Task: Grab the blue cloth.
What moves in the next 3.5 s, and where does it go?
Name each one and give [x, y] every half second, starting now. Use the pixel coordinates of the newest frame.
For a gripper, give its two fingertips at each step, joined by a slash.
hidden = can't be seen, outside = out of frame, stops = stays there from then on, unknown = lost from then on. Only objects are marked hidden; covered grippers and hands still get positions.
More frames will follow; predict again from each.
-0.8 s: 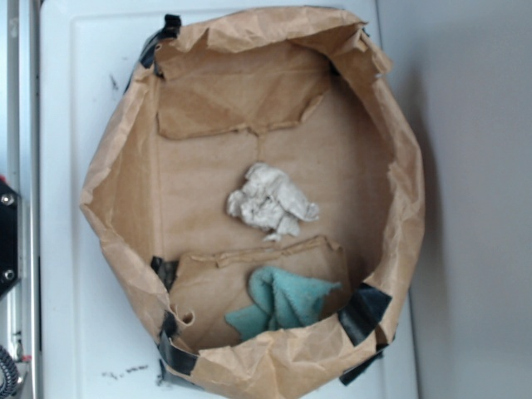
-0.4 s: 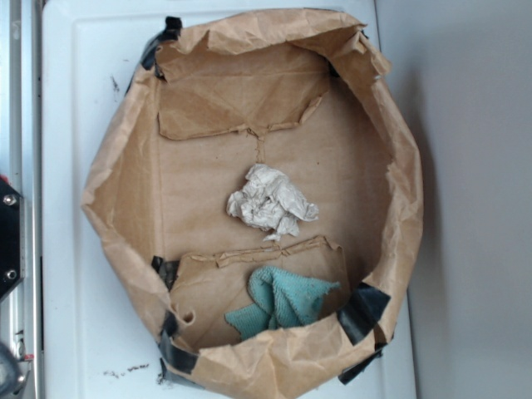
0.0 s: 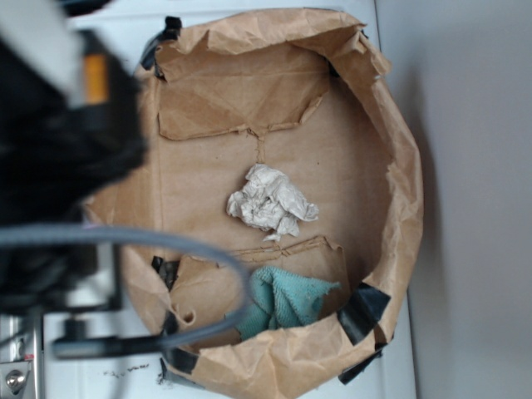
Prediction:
blue cloth: [283, 303] [283, 303] [283, 303] [282, 304] [281, 309] [281, 300] [299, 243] [317, 186]
black robot gripper: [71, 258]/[112, 158] [180, 239]/[242, 163] [244, 248]/[316, 190] [244, 295]/[308, 247] [268, 312]/[295, 293] [272, 295]/[289, 281] [278, 238]/[299, 222] [285, 182]/[310, 162]

